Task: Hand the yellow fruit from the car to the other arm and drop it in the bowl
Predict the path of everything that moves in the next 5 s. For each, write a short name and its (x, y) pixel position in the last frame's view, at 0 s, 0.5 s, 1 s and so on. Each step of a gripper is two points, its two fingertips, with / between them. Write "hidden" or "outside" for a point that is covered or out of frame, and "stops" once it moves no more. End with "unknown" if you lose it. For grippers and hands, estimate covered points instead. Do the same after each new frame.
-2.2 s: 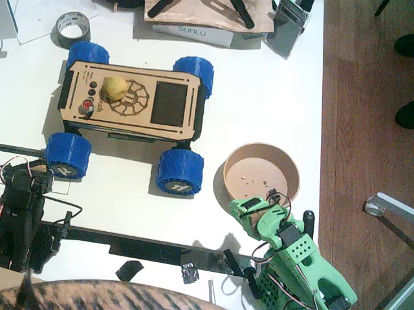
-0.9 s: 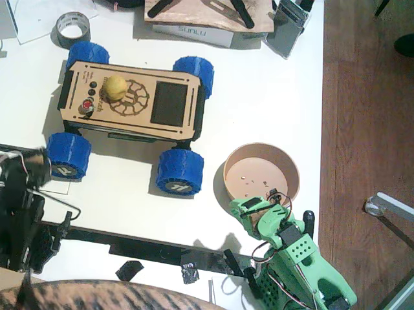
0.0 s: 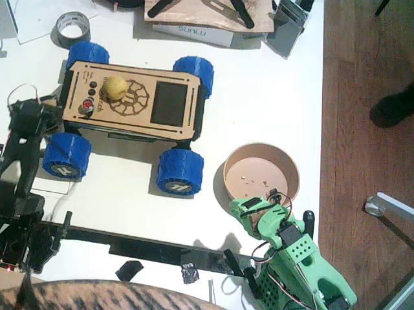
left gripper: (57, 120)/(56, 114) (72, 106)/(72, 96) (104, 97)/(107, 75) (109, 99)/(112, 74) (101, 95)/(102, 68) (100, 96)/(101, 69) (104, 96)/(105, 70) (107, 95)/(108, 69) (111, 97)/(112, 70) stops

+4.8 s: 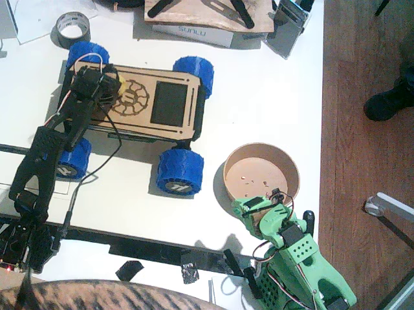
yellow fruit: (115, 87) (115, 87) (115, 87) (115, 87) (110, 88) (102, 97) (116, 138) (119, 168) (141, 191) (151, 203) (156, 207)
left gripper: (112, 98)/(113, 70) (112, 98)/(113, 72) (112, 98)/(113, 74) (112, 98)/(114, 75) (108, 99)/(109, 77) (98, 109)/(99, 85) (113, 150)/(110, 126) (120, 181)/(117, 157) (140, 204)/(137, 178) (151, 217)/(150, 190) (157, 221)/(155, 195)
right gripper: (232, 204)/(235, 211) (232, 204)/(235, 211) (232, 204)/(235, 211) (233, 204)/(235, 211) (233, 204)/(235, 211) (228, 198)/(231, 204) (206, 196)/(211, 201) (178, 216)/(181, 213) (158, 237)/(167, 218) (151, 227)/(164, 206) (150, 215)/(167, 197)

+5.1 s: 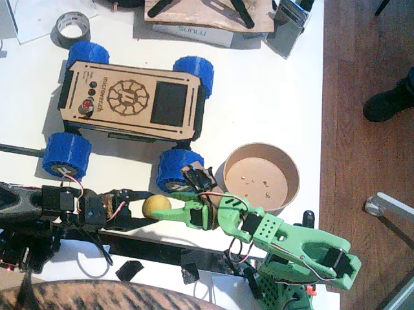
yellow fruit: (157, 207) (157, 209) (157, 209) (157, 209) (157, 211) (157, 212) (161, 206) (168, 196) (208, 148) (239, 135) (252, 148)
left gripper: (158, 221)/(156, 195) (159, 222)/(156, 196) (160, 222)/(157, 196) (161, 222)/(157, 196) (161, 224)/(157, 198) (160, 225)/(157, 200) (161, 224)/(155, 191) (162, 221)/(152, 176) (139, 201)/(128, 167) (102, 181)/(97, 158) (63, 177)/(62, 165)
right gripper: (151, 213)/(169, 196) (145, 211)/(166, 196) (138, 204)/(160, 189) (133, 204)/(156, 192) (134, 207)/(153, 202) (136, 207)/(153, 207) (142, 200)/(157, 202) (151, 188)/(165, 194) (203, 135)/(209, 151) (242, 123)/(242, 141) (256, 137)/(254, 156)

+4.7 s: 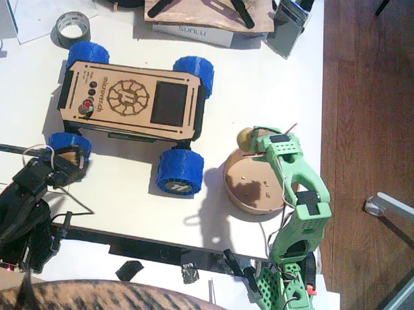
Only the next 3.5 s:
yellow fruit: (249, 139) (254, 154) (244, 160) (234, 166) (226, 171) stops
tan bowl: (261, 178) (261, 178) (257, 177) (253, 176) stops
left gripper: (84, 173)/(83, 155) (49, 179)/(48, 171) stops
right gripper: (254, 129)/(253, 147) (257, 141)/(256, 162) (256, 141)/(256, 162) (255, 141)/(256, 163) (251, 143)/(253, 163) (236, 165)/(238, 174) (232, 185)/(234, 192) (234, 194)/(236, 201)

